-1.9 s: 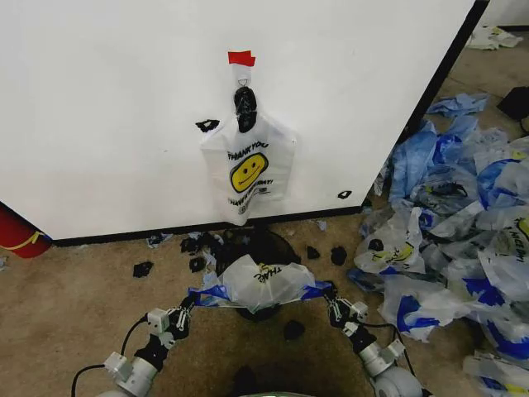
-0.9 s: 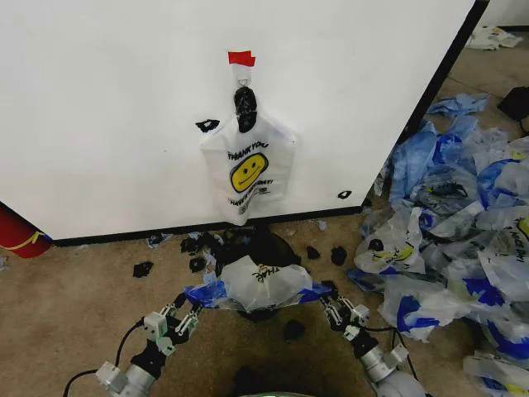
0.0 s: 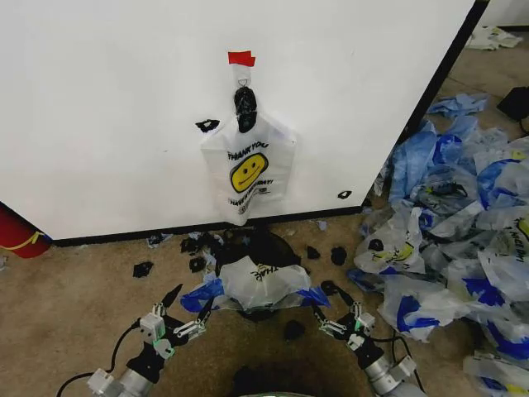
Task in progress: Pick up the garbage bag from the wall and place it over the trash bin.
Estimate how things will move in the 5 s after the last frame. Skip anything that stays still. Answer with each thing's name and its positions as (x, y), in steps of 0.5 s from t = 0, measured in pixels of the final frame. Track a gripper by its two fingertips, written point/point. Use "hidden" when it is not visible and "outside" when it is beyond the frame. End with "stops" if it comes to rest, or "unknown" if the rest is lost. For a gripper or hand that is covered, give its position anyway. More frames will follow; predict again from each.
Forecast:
white plastic bag with blue handles: (257, 287) (257, 287) (257, 287) (257, 287) (257, 287) (257, 287) (257, 287) (257, 287) (254, 290) (252, 285) (245, 282)
black mesh trash bin: (258, 274) (258, 274) (258, 274) (258, 274) (258, 274) (258, 274) (258, 274) (258, 274) (255, 275) (255, 270) (242, 271)
robot's left gripper: (181, 286)/(211, 296) (178, 262)/(209, 273) (182, 218)/(207, 225) (219, 215)/(239, 219) (237, 220)/(256, 227) (238, 232)/(255, 240) (231, 237)/(246, 244) (236, 239)/(246, 244) (239, 244)/(240, 244) (236, 238)/(237, 238) (213, 245)/(213, 244)
robot's right gripper: (336, 286)/(315, 299) (331, 286)/(309, 299) (304, 276)/(282, 291) (308, 279)/(286, 292) (312, 278)/(291, 291) (317, 277)/(296, 290) (313, 277)/(294, 288) (314, 277)/(296, 288) (314, 277)/(295, 288) (312, 278)/(294, 288) (306, 277)/(289, 288)

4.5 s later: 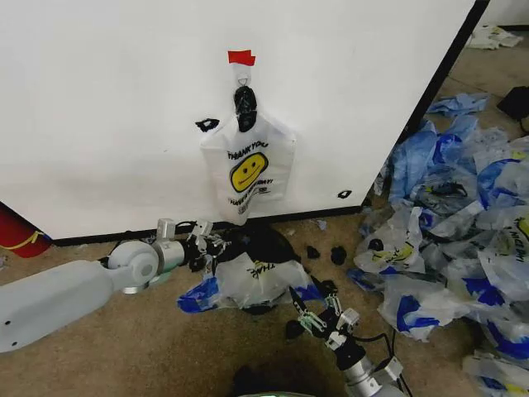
white plastic bag with blue handles: (252, 285) (245, 282) (237, 279) (240, 278) (239, 277) (236, 279) (236, 280) (233, 282) stops
black mesh trash bin: (255, 270) (242, 271) (228, 273) (226, 272) (222, 270) (219, 271) (218, 272) (217, 274) stops
robot's left gripper: (236, 238)/(237, 238) (213, 245)/(213, 244) (191, 255)/(192, 255) (193, 263)/(194, 263) (185, 265)/(186, 264) (183, 268)/(184, 268) (181, 269)/(182, 269) (182, 268)/(188, 265) (174, 270)/(195, 258) (166, 263)/(194, 251) (159, 261)/(187, 248)
robot's right gripper: (312, 278)/(294, 288) (306, 277)/(289, 288) (300, 276)/(283, 287) (301, 275)/(284, 286) (300, 274)/(284, 285) (298, 275)/(282, 286) (297, 274)/(280, 285) (296, 274)/(279, 285) (294, 274)/(277, 285) (286, 281)/(269, 289) (268, 280)/(253, 284)

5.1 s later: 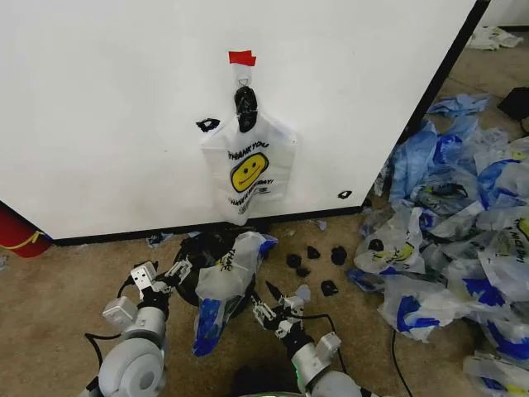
white plastic bag with blue handles: (231, 284) (230, 283) (229, 283) (229, 283) (229, 283) (229, 283) (231, 286) (235, 290) (240, 289) (245, 281) (248, 279)
black mesh trash bin: (215, 275) (215, 275) (214, 275) (214, 275) (214, 275) (214, 275) (216, 279) (218, 284) (222, 283) (226, 278) (230, 281)
robot's left gripper: (159, 262)/(186, 248) (156, 265)/(184, 252) (157, 266)/(184, 253) (159, 268)/(186, 256) (161, 269)/(187, 257) (163, 271)/(189, 260) (165, 272)/(191, 261) (169, 275)/(195, 264) (170, 268)/(197, 259) (211, 261)/(238, 257) (213, 260)/(239, 256)
robot's right gripper: (267, 282)/(252, 286) (260, 280)/(245, 282) (263, 279)/(248, 280) (261, 279)/(246, 280) (259, 278)/(245, 279) (258, 275)/(244, 275) (256, 277)/(244, 276) (256, 277)/(249, 276) (256, 276)/(255, 276) (262, 256)/(261, 256) (261, 256)/(260, 256)

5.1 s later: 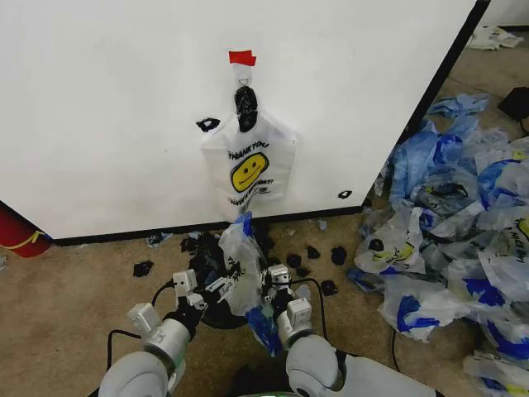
robot's left gripper: (213, 266)/(239, 262) (214, 269)/(239, 264) (216, 269)/(241, 263) (215, 260)/(241, 257) (214, 240)/(241, 239) (207, 229)/(234, 229) (224, 231)/(251, 234) (231, 232)/(247, 233) (236, 235)/(237, 235) (214, 232)/(215, 232) (210, 240)/(215, 241)

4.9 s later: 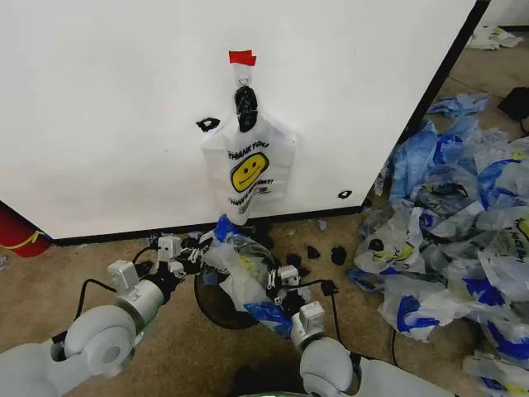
white plastic bag with blue handles: (246, 275) (253, 267) (260, 260) (264, 251) (258, 251) (256, 251) (255, 251) (257, 250) (260, 246) (266, 239) (274, 235)
black mesh trash bin: (236, 283) (245, 273) (251, 264) (256, 256) (251, 256) (250, 256) (250, 256) (251, 256) (256, 252) (268, 242) (278, 236)
robot's left gripper: (211, 239)/(212, 239) (204, 245)/(221, 247) (204, 233)/(234, 236) (228, 247)/(261, 252) (230, 254)/(261, 260) (226, 255)/(257, 260) (225, 258)/(254, 262) (230, 260)/(251, 263) (235, 263)/(239, 263) (233, 265)/(234, 265) (227, 267)/(227, 267)
robot's right gripper: (269, 255)/(268, 255) (276, 246)/(276, 246) (286, 238)/(285, 239) (288, 232)/(288, 232) (281, 230)/(280, 230) (280, 231)/(279, 231) (281, 232)/(281, 232) (282, 232)/(281, 232) (287, 228)/(287, 229) (301, 223)/(301, 223) (319, 219)/(318, 219)

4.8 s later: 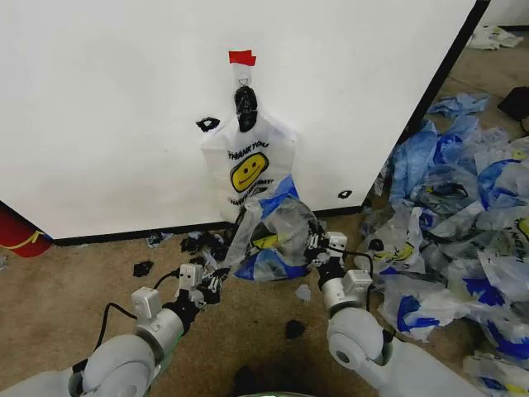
white plastic bag with blue handles: (272, 234) (276, 236) (279, 239) (277, 234) (274, 237) (276, 229) (277, 225) (273, 229) (273, 227) (274, 227) (278, 222)
black mesh trash bin: (276, 237) (282, 234) (285, 232) (282, 232) (279, 234) (281, 228) (281, 226) (277, 228) (276, 227) (278, 226) (282, 219)
robot's left gripper: (229, 267)/(230, 267) (225, 266)/(225, 266) (225, 270)/(225, 270) (232, 258)/(240, 259) (218, 256)/(243, 260) (220, 257)/(253, 260) (253, 288)/(275, 272) (257, 281)/(277, 264) (266, 277)/(279, 266) (269, 276)/(270, 274) (266, 284)/(266, 284)
robot's right gripper: (314, 220)/(314, 220) (321, 218)/(321, 218) (326, 214)/(325, 213) (321, 217)/(321, 216) (317, 221)/(316, 221) (321, 212)/(320, 212) (321, 207)/(321, 207) (315, 212)/(314, 212) (315, 210)/(314, 210) (316, 209)/(316, 209) (322, 203)/(322, 203)

